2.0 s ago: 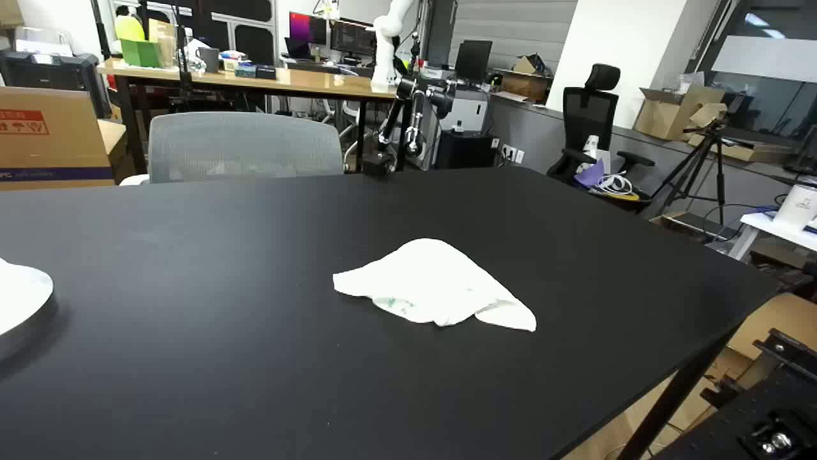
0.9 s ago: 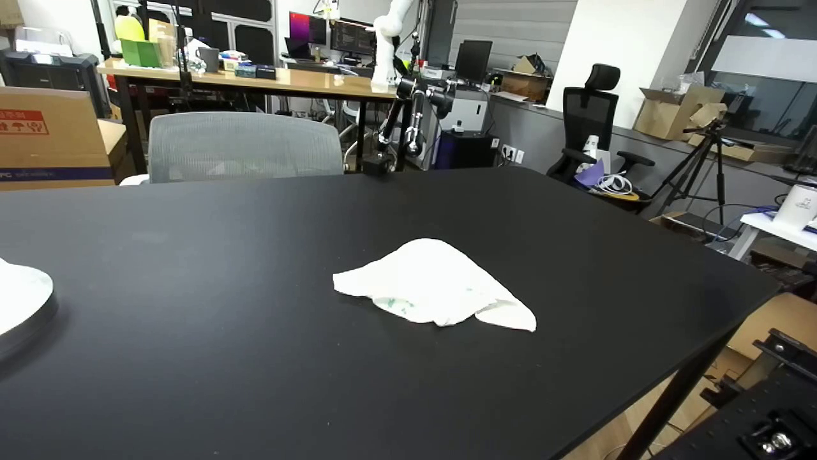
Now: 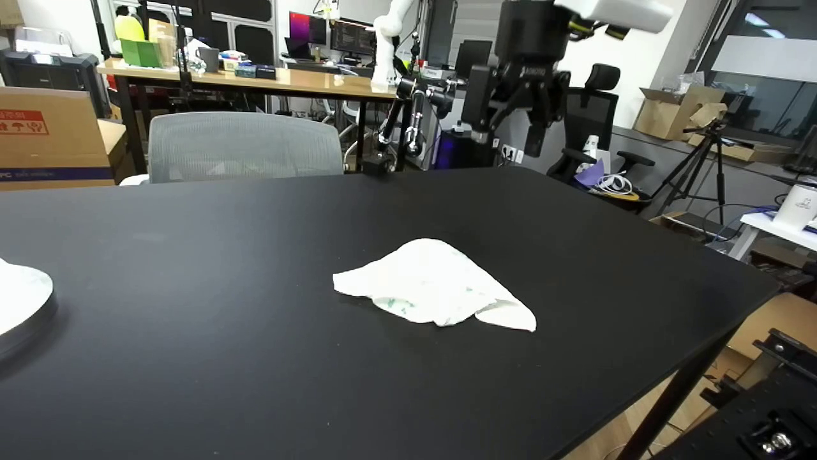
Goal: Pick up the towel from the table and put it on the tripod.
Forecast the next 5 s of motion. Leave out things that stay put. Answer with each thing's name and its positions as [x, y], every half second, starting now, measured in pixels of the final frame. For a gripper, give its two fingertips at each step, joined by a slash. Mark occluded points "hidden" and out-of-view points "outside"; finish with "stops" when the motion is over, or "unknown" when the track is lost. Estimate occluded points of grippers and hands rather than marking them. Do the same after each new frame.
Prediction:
white towel with green pattern: [434, 285] [434, 285] [434, 285] [434, 285] [434, 285] [434, 286] [434, 286] [425, 277] [406, 262] [381, 212] [399, 178]
gripper: [528, 156]/[483, 164] [505, 221]/[460, 237] [503, 223]/[458, 238] [484, 228]/[439, 244] [446, 251]/[406, 274] [432, 268]/[409, 285] [419, 273]/[416, 276] [415, 265]/[415, 266] [398, 196]/[397, 196] [405, 122]/[404, 122] [426, 81]/[425, 81]

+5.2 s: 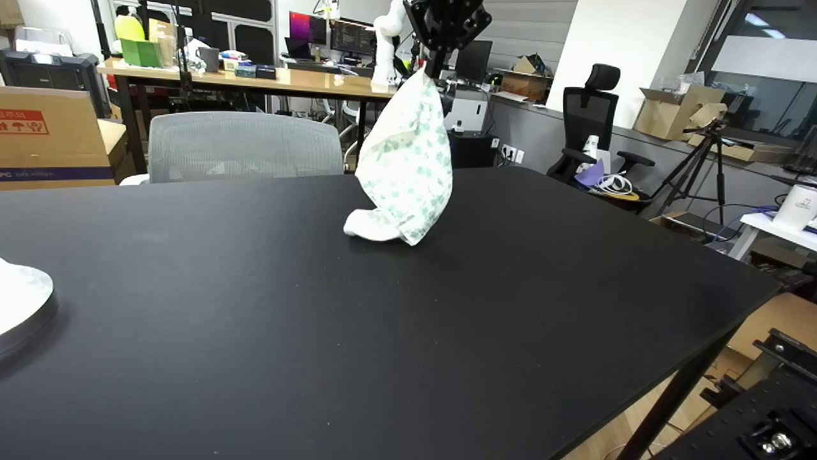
white towel with green pattern: [406, 165] [412, 176] [418, 155] [425, 132] [421, 126] [410, 140] [407, 156] [409, 164] stops
gripper: [432, 74]/[431, 74] [448, 75]/[448, 75] [427, 73]/[427, 73] [408, 6]/[408, 6] outside [354, 51]/[353, 51] [344, 99]/[344, 99] [342, 134]/[342, 134] [338, 160]/[338, 160] [343, 177]/[337, 179] [357, 174]/[323, 181]

